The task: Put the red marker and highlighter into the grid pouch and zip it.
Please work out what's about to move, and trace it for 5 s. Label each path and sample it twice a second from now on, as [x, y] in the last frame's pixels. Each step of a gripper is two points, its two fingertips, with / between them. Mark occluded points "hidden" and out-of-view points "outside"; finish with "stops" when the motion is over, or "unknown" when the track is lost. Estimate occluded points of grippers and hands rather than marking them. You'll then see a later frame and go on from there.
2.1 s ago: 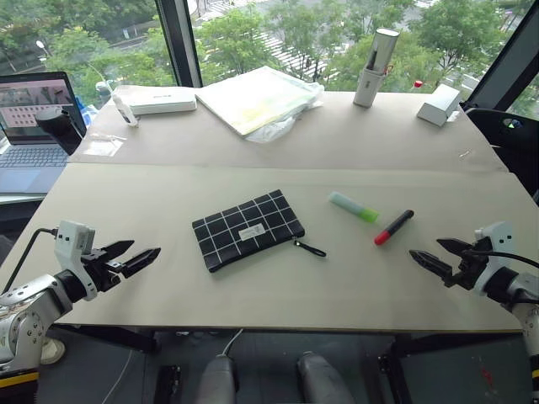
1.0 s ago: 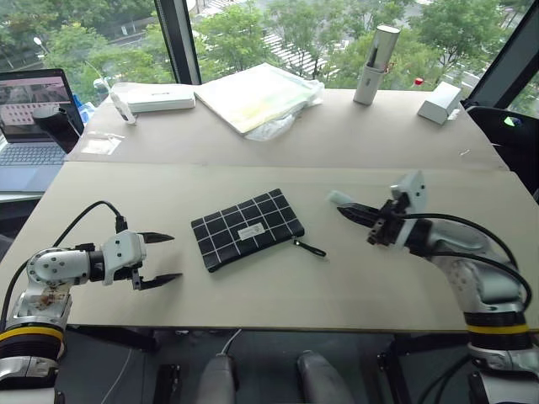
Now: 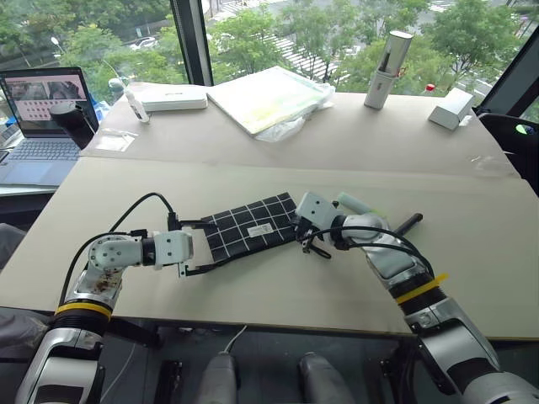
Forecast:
black grid pouch: [255, 230] [257, 229] [258, 229] [250, 214] [251, 211] [253, 211] [254, 209] [254, 196] [254, 210] [263, 215] [265, 214]
left gripper: [217, 224]/[229, 262] [234, 221]/[238, 258] [251, 247]/[252, 250] [245, 226]/[246, 229] [248, 223]/[249, 226] [250, 223]/[250, 226] [251, 223]/[252, 226] [251, 223]/[252, 226] [252, 223]/[253, 226] [253, 225]/[254, 228] [256, 226]/[257, 229]
right gripper: [289, 224]/[292, 221] [289, 224]/[292, 221] [290, 225]/[294, 221] [292, 203]/[311, 187] [299, 216]/[315, 204] [286, 224]/[296, 216] [273, 226]/[276, 223] [243, 240]/[247, 237] [269, 224]/[272, 221] [245, 246]/[248, 242] [299, 230]/[310, 225]

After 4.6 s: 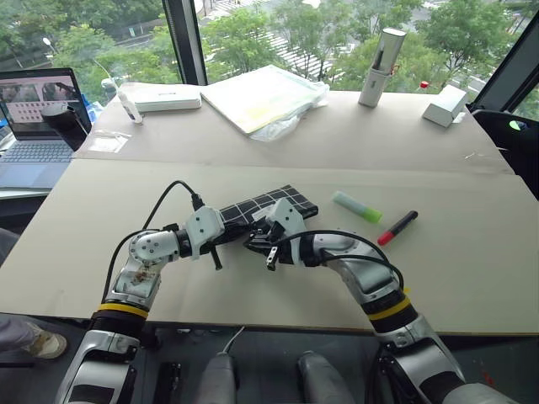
black grid pouch: [263, 215] [265, 214] [266, 210] [266, 206] [269, 209] [269, 208] [269, 207] [270, 207] [273, 207] stops
green highlighter: [358, 207] [358, 207] [358, 207] [358, 207] [358, 207] [363, 204] [367, 201] stops
left gripper: [253, 225]/[254, 228] [257, 226]/[257, 229] [257, 222]/[258, 226] [256, 216]/[257, 219] [259, 218]/[260, 221] [259, 216]/[260, 219] [258, 213]/[259, 216] [259, 212]/[260, 215] [262, 212]/[263, 216] stops
right gripper: [243, 244]/[247, 241] [313, 227]/[326, 221] [370, 218]/[383, 209] [383, 222]/[386, 213] [377, 221]/[379, 211] [383, 223]/[388, 219] [388, 225]/[398, 227] [391, 225]/[402, 230] [391, 224]/[401, 229] stops

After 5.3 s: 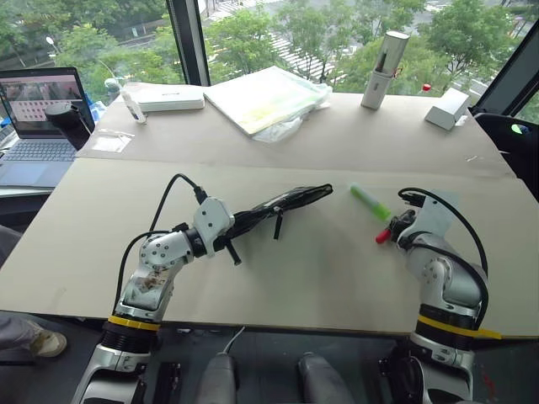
black marker with red cap: [395, 226] [394, 226] [396, 228] [397, 215] [388, 181] [355, 202] [350, 203] [349, 203] [336, 204] [319, 206] [302, 208]
right gripper: [390, 224]/[398, 230] [389, 224]/[398, 230] [390, 232]/[399, 235] [392, 219]/[400, 219] [387, 187]/[395, 179] [355, 208]/[360, 198] [350, 208]/[354, 197] [350, 208]/[353, 197] [349, 205]/[354, 192] [357, 199]/[367, 183] [366, 193]/[380, 174]

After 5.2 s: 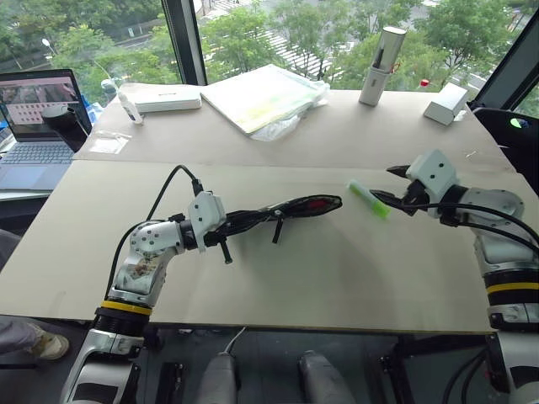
green highlighter: [368, 199] [369, 198] [377, 185] [377, 173] [354, 193] [342, 217] [333, 207] [314, 212] [291, 211] stops
right gripper: [369, 191]/[386, 170] [365, 204]/[381, 192] [376, 196]/[390, 189] [379, 184]/[389, 175] [361, 200]/[364, 186] [350, 222]/[353, 209] [342, 212]/[345, 198] [320, 216]/[322, 201] [295, 220]/[307, 193] [285, 226]/[295, 205] [275, 231]/[284, 217]

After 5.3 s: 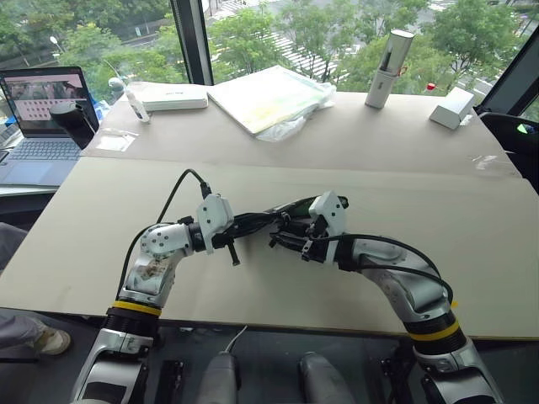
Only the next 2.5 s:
black grid pouch: [283, 215] [284, 217] [286, 217] [290, 219] [299, 227] [309, 234]
left gripper: [272, 215]/[273, 219] [273, 219]/[274, 222] [274, 220]/[275, 223] [277, 218]/[278, 227] [281, 214]/[283, 238] [286, 210]/[289, 249]
right gripper: [269, 235]/[277, 224] [305, 228]/[309, 223] [330, 228]/[338, 220] [342, 241]/[358, 224] [359, 258]/[374, 240] [376, 274]/[391, 255]

